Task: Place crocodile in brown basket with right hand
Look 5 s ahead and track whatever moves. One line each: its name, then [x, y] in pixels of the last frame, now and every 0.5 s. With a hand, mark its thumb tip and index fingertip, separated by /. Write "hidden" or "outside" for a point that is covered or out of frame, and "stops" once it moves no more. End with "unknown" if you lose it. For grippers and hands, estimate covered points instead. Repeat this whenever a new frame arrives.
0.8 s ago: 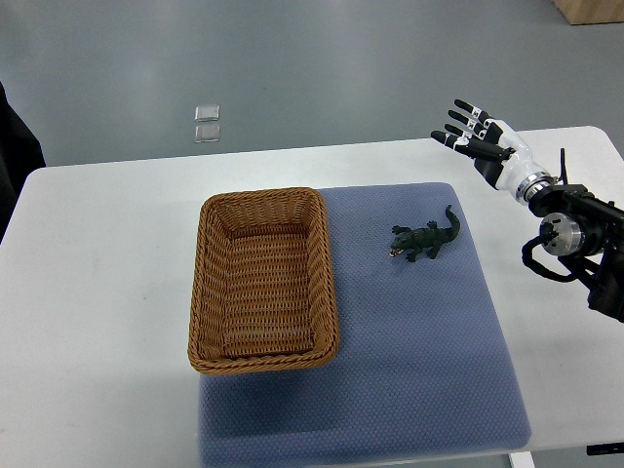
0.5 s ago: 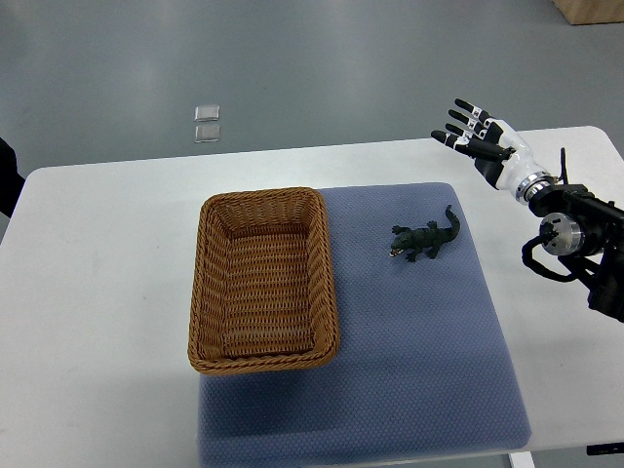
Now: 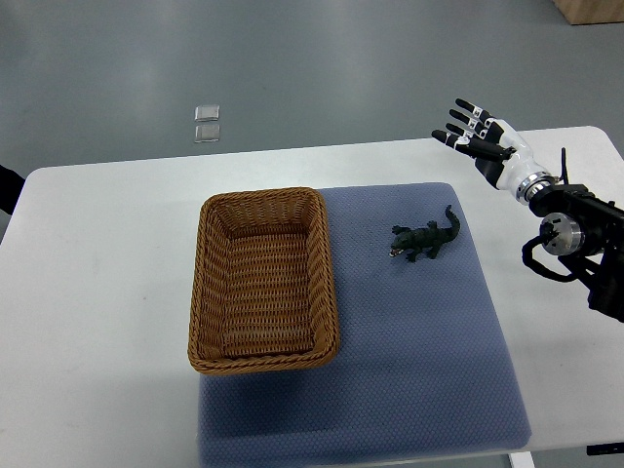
dark green toy crocodile: [426, 237] [426, 237] [426, 237] [426, 237] [426, 237] [426, 237] [426, 237] [426, 237] [426, 237] [426, 236] [422, 225]
white and black robot hand: [433, 135]/[456, 100] [437, 131]/[461, 98] [436, 132]/[460, 97] [422, 147]/[435, 98] [407, 192]/[387, 129] [428, 232]/[374, 180] [453, 243]/[392, 203] [457, 246]/[400, 207] [454, 251]/[403, 218] [452, 249]/[411, 226] [448, 233]/[415, 215]

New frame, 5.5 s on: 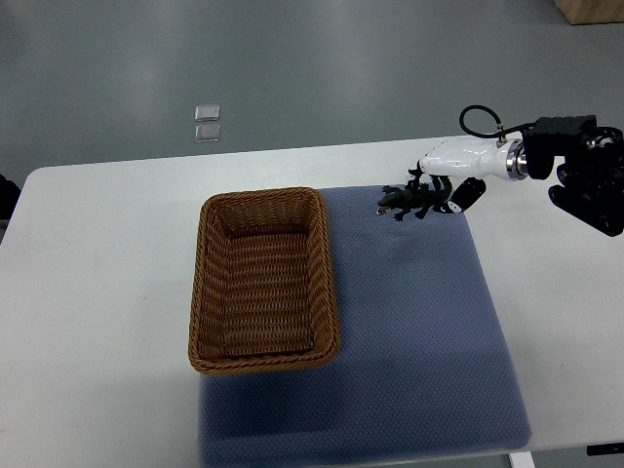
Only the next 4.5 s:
dark green toy crocodile: [414, 198] [354, 209] [293, 219] [245, 232] [230, 236] [224, 235] [253, 253] stops
white and black robot hand: [442, 208]/[410, 186] [385, 216]/[348, 195] [328, 224]/[285, 204] [283, 234]/[235, 216] [287, 246]/[232, 224] [301, 240]/[234, 208] [330, 205]/[281, 161] [382, 147]/[375, 86] [417, 136]/[427, 81] [447, 137]/[469, 95]

